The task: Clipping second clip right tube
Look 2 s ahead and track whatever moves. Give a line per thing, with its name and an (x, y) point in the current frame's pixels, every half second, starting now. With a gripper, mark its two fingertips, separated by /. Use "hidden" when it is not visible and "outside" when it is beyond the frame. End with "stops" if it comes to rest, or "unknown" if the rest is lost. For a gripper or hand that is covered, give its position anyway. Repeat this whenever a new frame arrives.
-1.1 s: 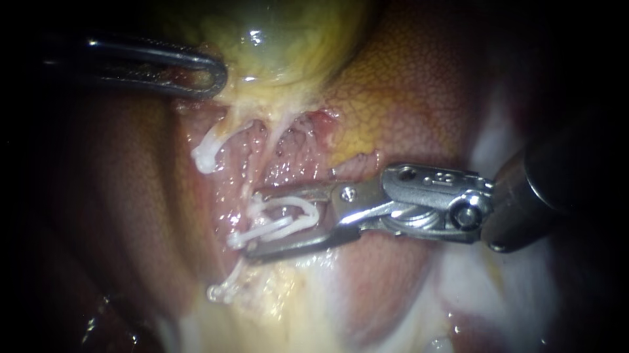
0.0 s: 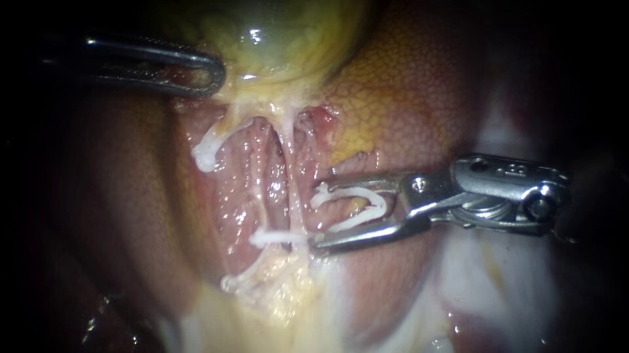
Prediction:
white V-shaped surgical clip: (352, 207) (325, 203) (302, 216) (291, 222) (283, 218)
right gripper: (316, 186)/(313, 244) (288, 183)/(287, 238) (262, 195)/(267, 253) (249, 207)/(254, 255) (239, 213)/(239, 238)

